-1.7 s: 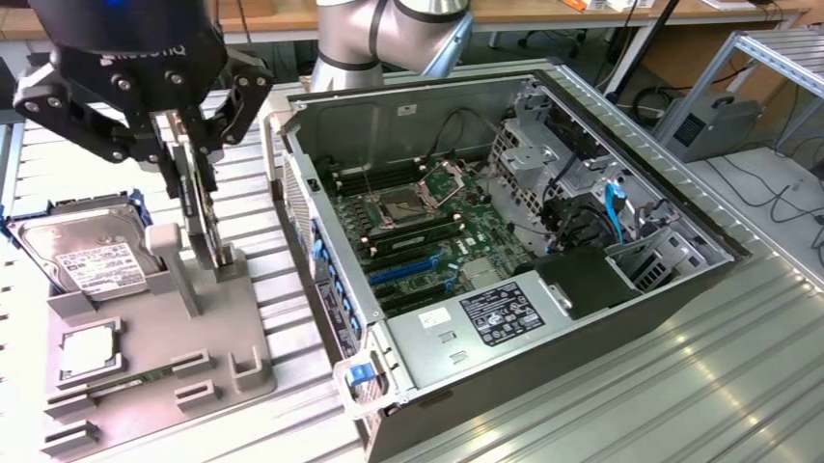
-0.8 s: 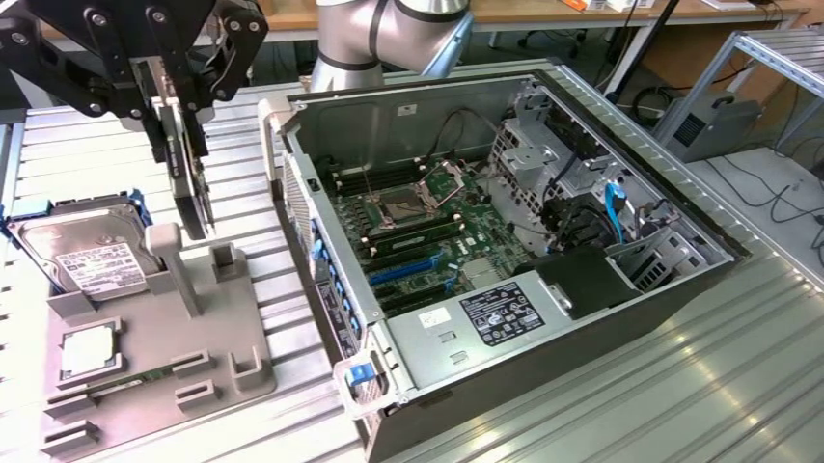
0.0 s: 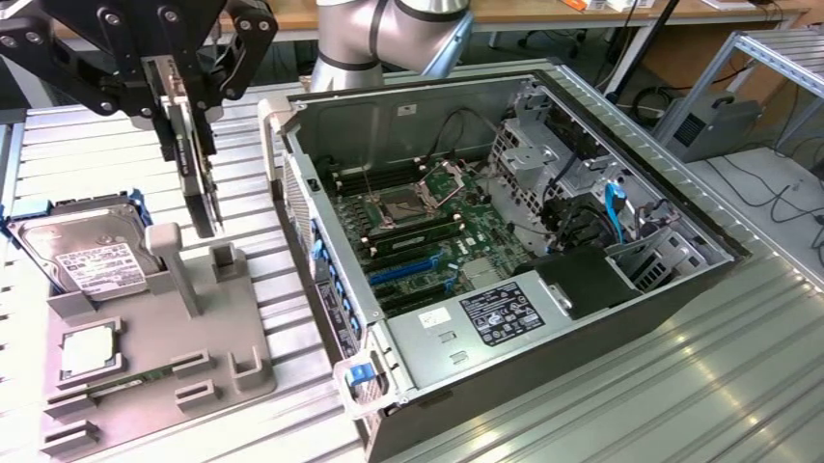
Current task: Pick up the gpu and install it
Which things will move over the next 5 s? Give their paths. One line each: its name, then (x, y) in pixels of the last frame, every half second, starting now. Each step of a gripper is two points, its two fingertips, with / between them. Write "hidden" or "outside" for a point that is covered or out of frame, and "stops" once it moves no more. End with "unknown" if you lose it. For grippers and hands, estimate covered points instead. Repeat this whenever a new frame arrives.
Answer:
graphics card: (194, 162) (220, 157) (245, 152) (274, 147) (309, 140) (334, 136) (356, 132) (379, 128) (401, 124) (422, 119) (444, 115)
black two-finger gripper: (171, 158)/(209, 153) (198, 154)/(233, 149) (225, 149)/(258, 144) (255, 144)/(286, 139) (290, 138)/(320, 132) (316, 133)/(344, 128) (339, 130)/(366, 123) (364, 126)/(389, 118) (388, 121)/(412, 113) (412, 117)/(435, 109) (437, 112)/(458, 105)

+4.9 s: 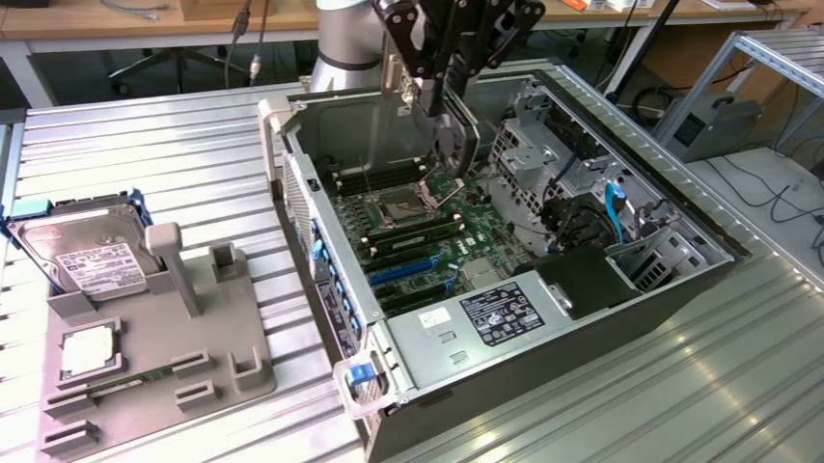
graphics card: (439, 116) (464, 111) (489, 106) (513, 101) (534, 96) (552, 93) (562, 92) stops
black two-finger gripper: (431, 113)/(453, 105) (459, 109)/(479, 101) (486, 105)/(505, 97) (512, 101)/(530, 92) (536, 98)/(552, 89) (556, 96)/(572, 87) (567, 95)/(581, 86) (573, 94)/(587, 85) stops

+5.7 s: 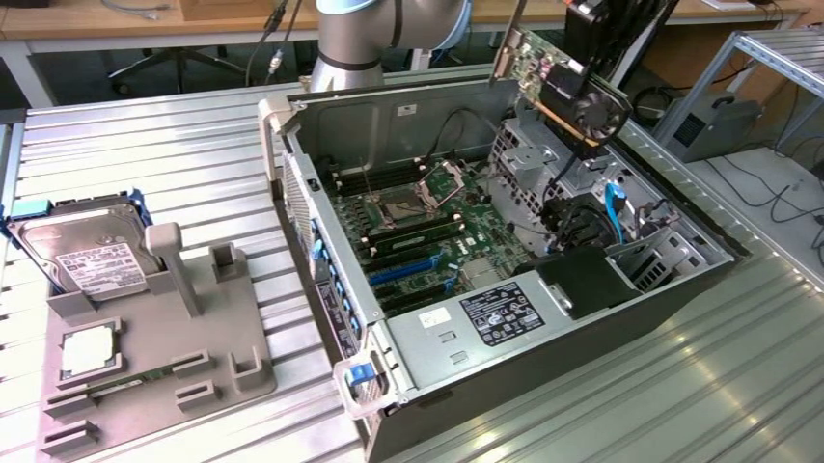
graphics card: (563, 89) (560, 88) (557, 87) (553, 87) (552, 88) (550, 88) (549, 89) stops

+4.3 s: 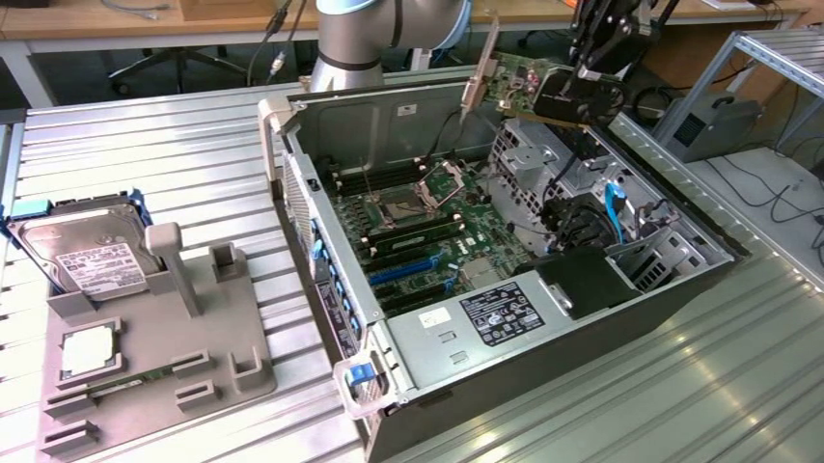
graphics card: (546, 93) (546, 94) (546, 95) (546, 96) (546, 98) (544, 99) (539, 102) (533, 108) (521, 119) (509, 131) (496, 140)
black two-finger gripper: (582, 98)/(578, 85) (582, 98)/(577, 85) (583, 98)/(576, 86) (583, 98)/(576, 86) (583, 98)/(574, 86) (581, 99)/(572, 87) (577, 102)/(568, 91) (570, 108)/(561, 96) (558, 119)/(550, 107) (544, 131)/(537, 119) (531, 140)/(523, 129)

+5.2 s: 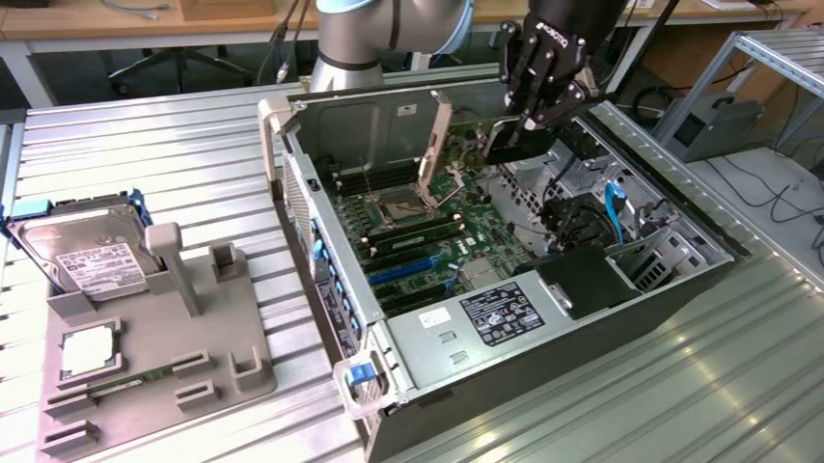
graphics card: (491, 144) (480, 154) (469, 164) (459, 173) (449, 181) (442, 186) (437, 190) (434, 194) (431, 198) (428, 203) (424, 207)
black two-finger gripper: (525, 144)/(518, 132) (514, 153)/(506, 142) (503, 162)/(495, 151) (492, 171)/(484, 159) (481, 178)/(475, 167) (474, 183)/(468, 172) (469, 188)/(463, 176) (466, 192)/(459, 180) (462, 196)/(456, 185) (459, 202)/(452, 190) (455, 206)/(449, 195)

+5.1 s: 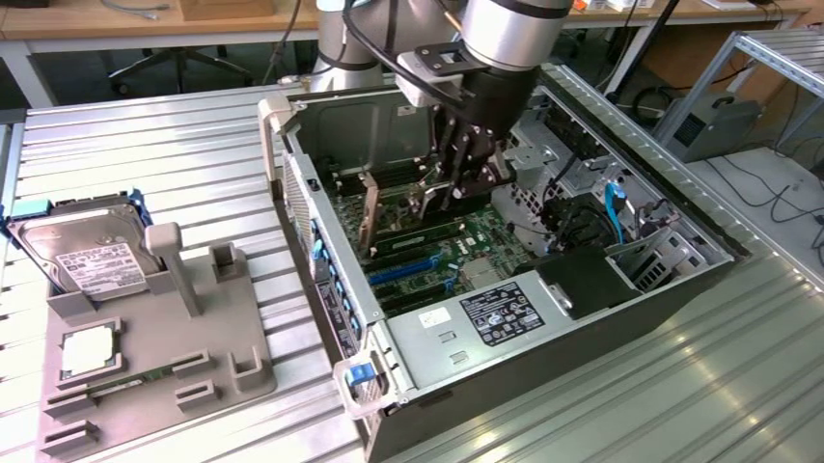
graphics card: (424, 208) (422, 212) (420, 215) (419, 217) (417, 221) (416, 224) (415, 225) (414, 227) (414, 229) stops
black two-finger gripper: (455, 207)/(448, 195) (452, 211)/(446, 200) (449, 215)/(443, 203) (447, 218)/(441, 207) (443, 224)/(438, 212) (441, 227)/(436, 215) (441, 227)/(435, 216) (440, 229)/(435, 217) (439, 231)/(434, 220) stops

